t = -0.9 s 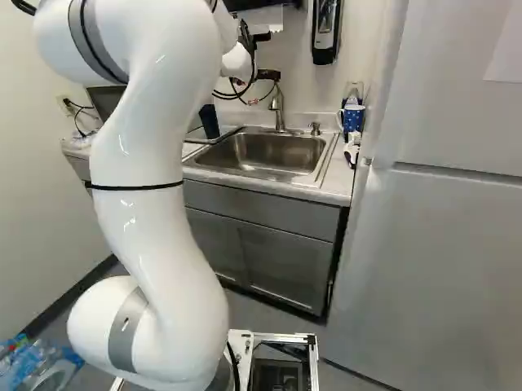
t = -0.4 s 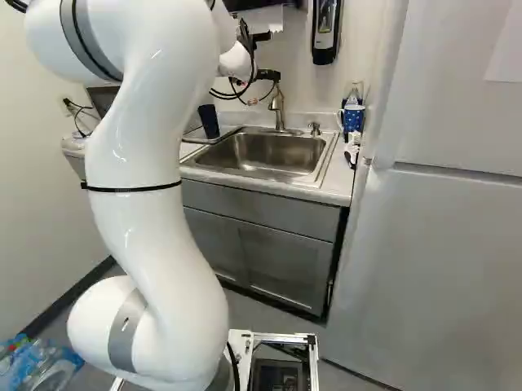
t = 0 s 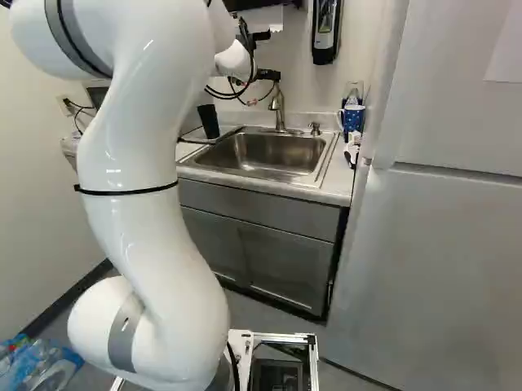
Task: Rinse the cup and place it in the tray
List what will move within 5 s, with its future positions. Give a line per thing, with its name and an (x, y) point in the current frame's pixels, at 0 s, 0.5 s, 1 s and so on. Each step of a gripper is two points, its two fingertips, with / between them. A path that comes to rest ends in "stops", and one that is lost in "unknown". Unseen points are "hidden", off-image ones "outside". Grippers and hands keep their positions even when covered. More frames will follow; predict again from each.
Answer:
black robot gripper with orange tips: (243, 78)/(278, 78) (244, 81)/(280, 81) (245, 93)/(282, 92) (245, 108)/(283, 106) (244, 124)/(282, 123) (243, 134)/(282, 134) stops

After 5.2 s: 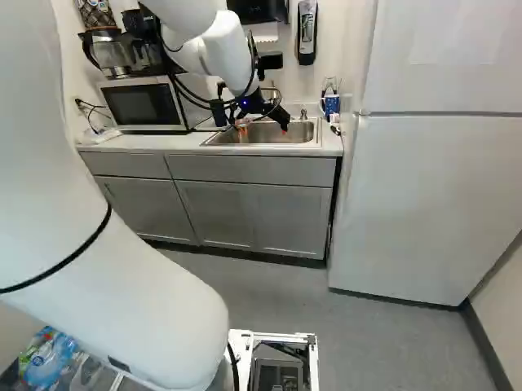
black robot gripper with orange tips: (244, 134)/(284, 134) (245, 134)/(284, 134) (245, 134)/(285, 134) (244, 137)/(283, 138) (240, 142)/(280, 144) (236, 150)/(276, 152) (232, 161)/(271, 162) (226, 172)/(266, 172) (222, 180)/(263, 180) (219, 185)/(260, 184) (218, 187)/(259, 186)

